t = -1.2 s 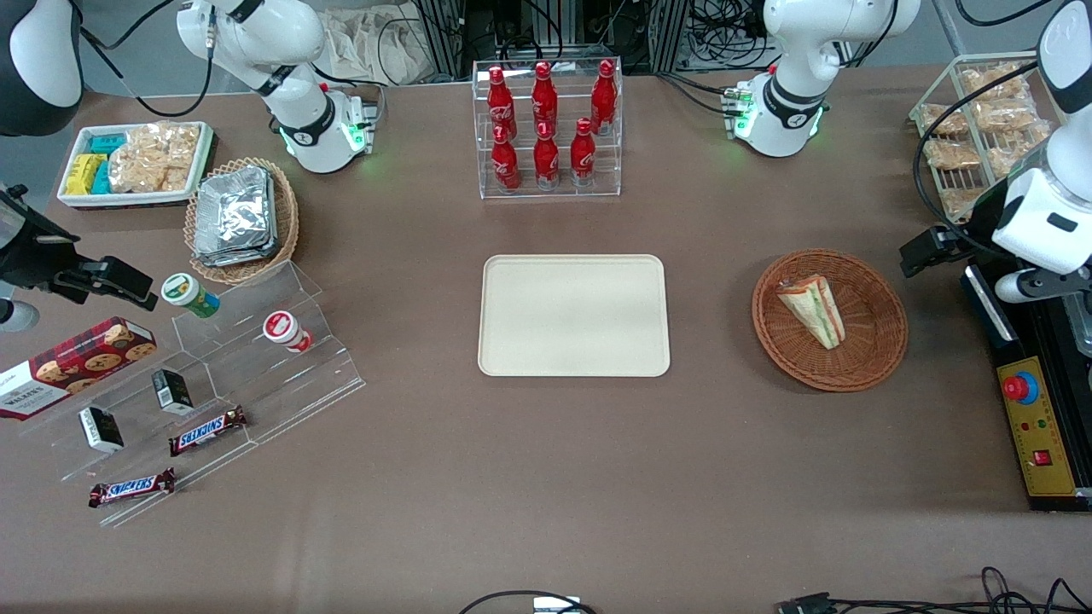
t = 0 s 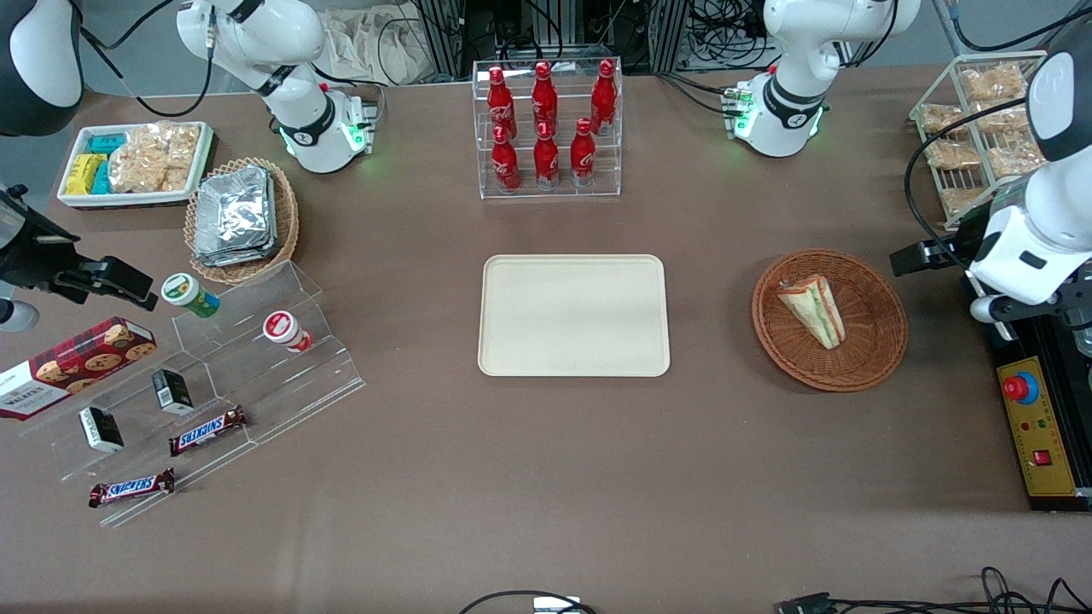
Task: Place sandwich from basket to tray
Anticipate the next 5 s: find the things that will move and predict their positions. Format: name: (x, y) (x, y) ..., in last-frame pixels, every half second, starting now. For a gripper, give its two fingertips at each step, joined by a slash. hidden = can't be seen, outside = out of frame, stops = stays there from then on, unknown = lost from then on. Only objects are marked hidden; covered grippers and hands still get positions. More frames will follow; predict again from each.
wrapped triangular sandwich: (814, 310) (814, 310) (814, 310) (814, 310) (814, 310) (814, 311) (814, 312) (827, 306) (857, 280) (741, 243) (652, 269)
gripper: (897, 269)/(963, 255) (864, 281)/(923, 267) (820, 308)/(868, 287) (809, 311)/(851, 288) (802, 303)/(843, 281) (793, 298)/(830, 277) (801, 294)/(820, 284) (812, 289)/(820, 284) (877, 249)/(889, 245) (726, 202)/(739, 201) (644, 219)/(656, 219)

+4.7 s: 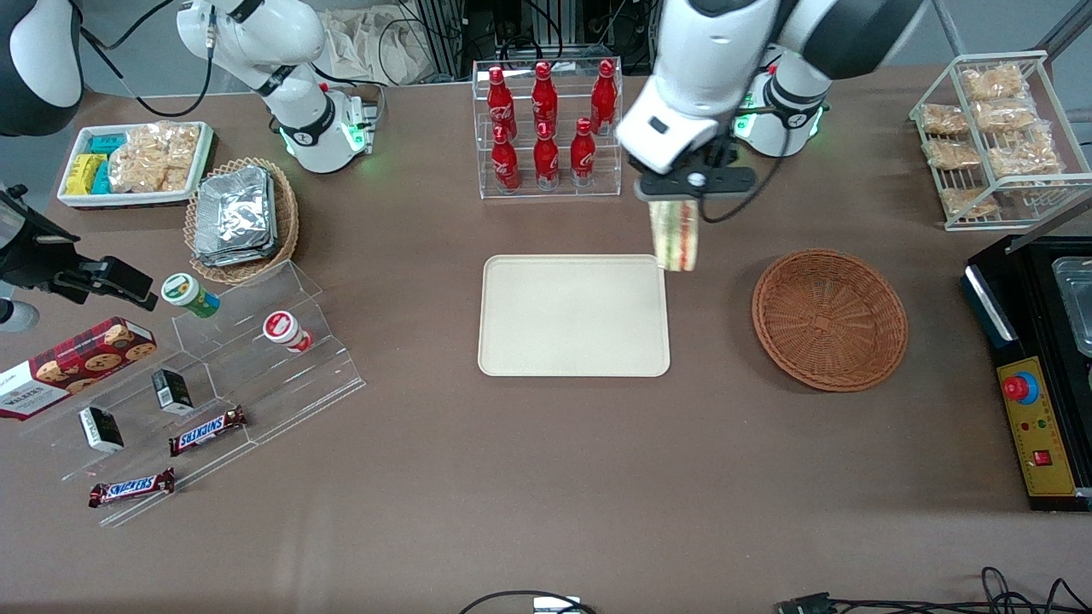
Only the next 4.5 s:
wrapped triangular sandwich: (674, 230) (642, 286) (642, 304) stops
gripper: (669, 186)/(682, 185) (634, 242)/(645, 242) (635, 268)/(644, 268) (643, 275)/(652, 275) (640, 277)/(668, 276) (658, 258)/(712, 254) (842, 255)/(913, 243) (904, 253)/(973, 234) (923, 272)/(986, 250) (922, 263)/(983, 244)

